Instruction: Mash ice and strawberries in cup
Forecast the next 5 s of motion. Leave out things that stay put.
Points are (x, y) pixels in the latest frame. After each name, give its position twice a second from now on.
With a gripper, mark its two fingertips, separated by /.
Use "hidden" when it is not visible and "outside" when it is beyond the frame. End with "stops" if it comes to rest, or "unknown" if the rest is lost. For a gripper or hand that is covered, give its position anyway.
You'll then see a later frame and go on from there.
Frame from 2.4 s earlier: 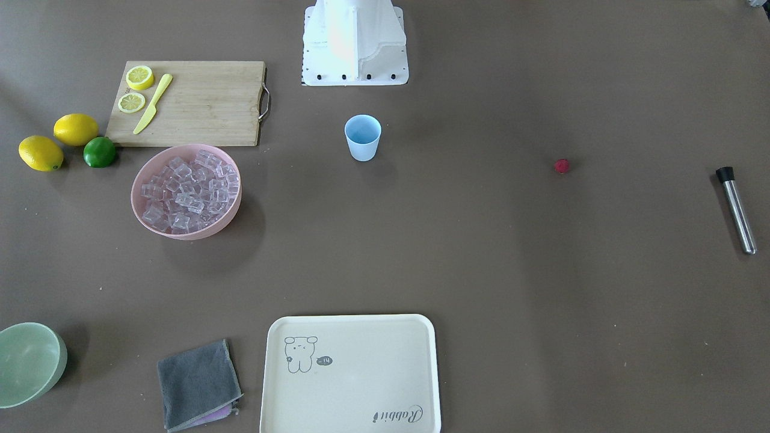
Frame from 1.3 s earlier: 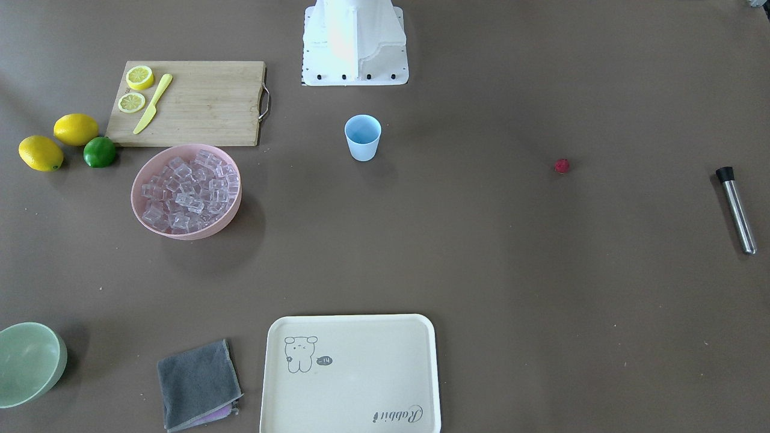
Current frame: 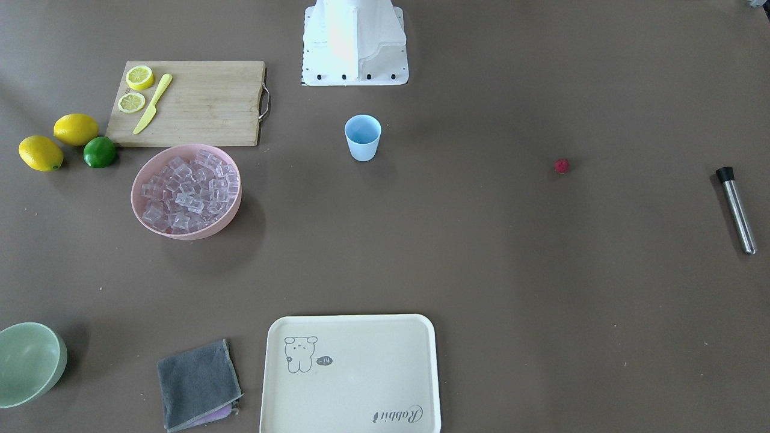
robot's right gripper: outside outside outside outside (19, 191)/outside (96, 186)/(37, 195) (151, 182)/(96, 191) (198, 179)/(147, 188) (202, 192)/(156, 196) (204, 196)/(160, 198) (206, 197)/(162, 198)

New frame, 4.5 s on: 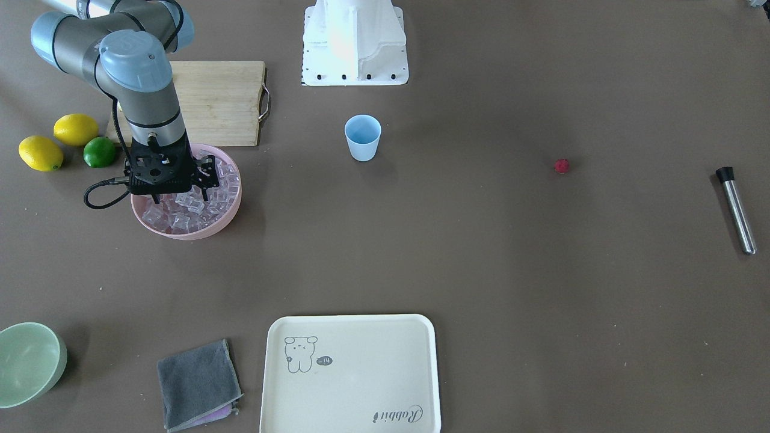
clear ice cube: (195, 206) (195, 206) (194, 206) (194, 206) (183, 200) (209, 188) (246, 175) (283, 161) (319, 143) (348, 130) (356, 129)
robot's right gripper: (204, 196)/(160, 199) (207, 197)/(162, 198) (209, 198)/(166, 198) (200, 199)/(182, 199) (195, 199)/(178, 198) (189, 196)/(172, 196) (231, 186)/(214, 187) (290, 162)/(273, 167) (337, 136)/(322, 142) (357, 130)/(343, 137) (377, 127)/(364, 134)

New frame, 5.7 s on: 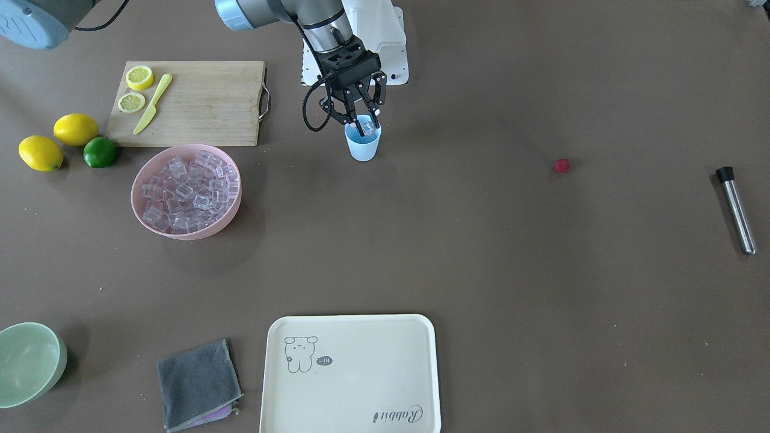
robot's right gripper: (376, 128)/(363, 135) (375, 128)/(361, 135) (383, 115)/(346, 134) (363, 129)/(321, 150) (326, 153)/(279, 174) (290, 172)/(241, 193) (240, 196)/(188, 214) (191, 199)/(137, 214) (189, 191)/(140, 201) (208, 189)/(162, 193) (208, 192)/(162, 193)

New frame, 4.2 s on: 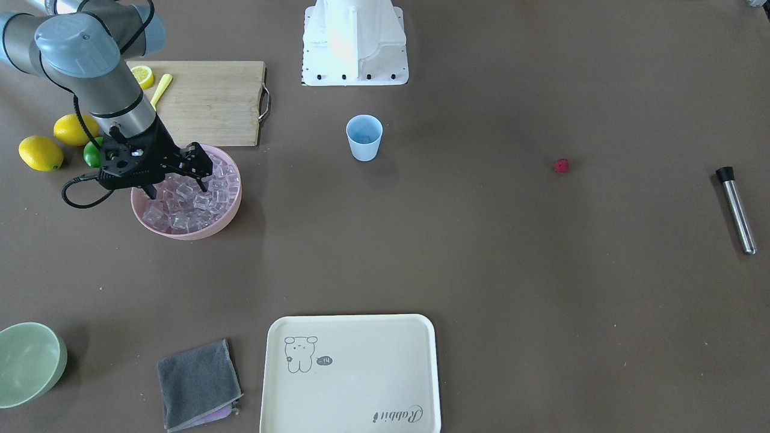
clear ice cube: (184, 192) (184, 192) (184, 192) (185, 192) (186, 191) (186, 190) (212, 179) (240, 168) (269, 156) (308, 139) (346, 123)
robot's right gripper: (203, 188)/(156, 195) (208, 191)/(162, 193) (208, 193)/(161, 193) (210, 193)/(164, 192) (205, 196)/(174, 195) (195, 197)/(182, 197) (190, 192)/(177, 192) (206, 178)/(192, 178) (269, 168)/(255, 170) (322, 142)/(309, 145) (355, 131)/(343, 136)

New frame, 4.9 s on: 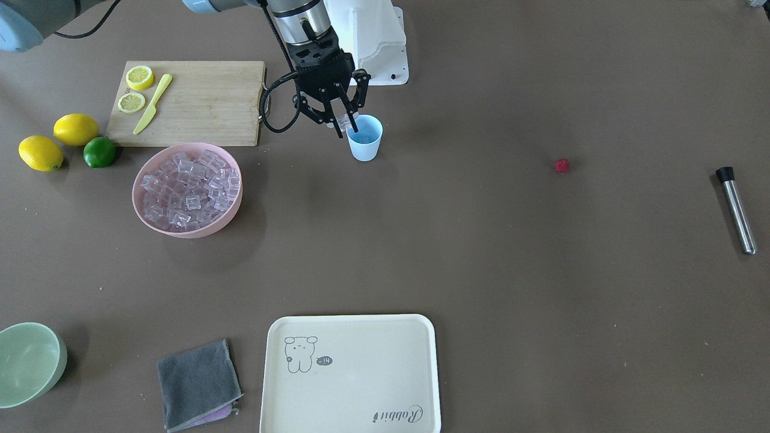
robot's right gripper: (354, 131)/(342, 135) (362, 134)/(350, 139) (366, 135)/(355, 140) (370, 129)/(359, 134) (379, 120)/(351, 133) (371, 125)/(330, 143) (320, 155)/(274, 174) (252, 177)/(202, 191) (202, 191)/(150, 197) (183, 200)/(133, 198) (194, 201)/(147, 195)

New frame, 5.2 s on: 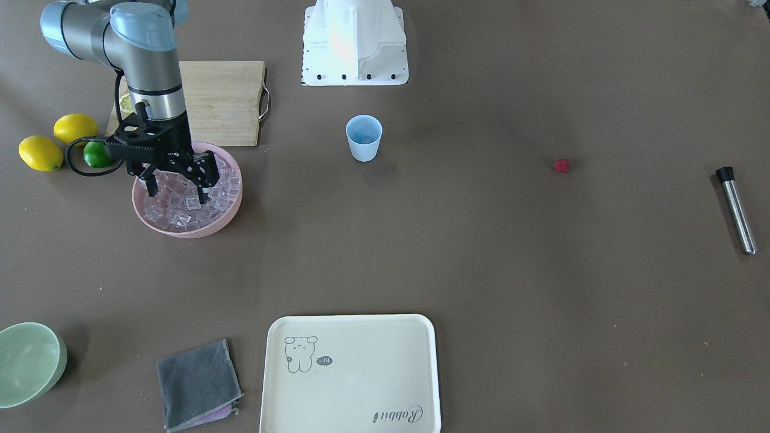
robot's right gripper: (201, 201)/(156, 194) (204, 203)/(160, 195) (201, 210)/(157, 201) (202, 212)/(165, 205) (188, 211)/(183, 210) (186, 209)/(186, 209) (200, 210)/(176, 207) (207, 211)/(166, 206) (202, 214)/(170, 209) (200, 216)/(168, 212) (191, 216)/(179, 214)

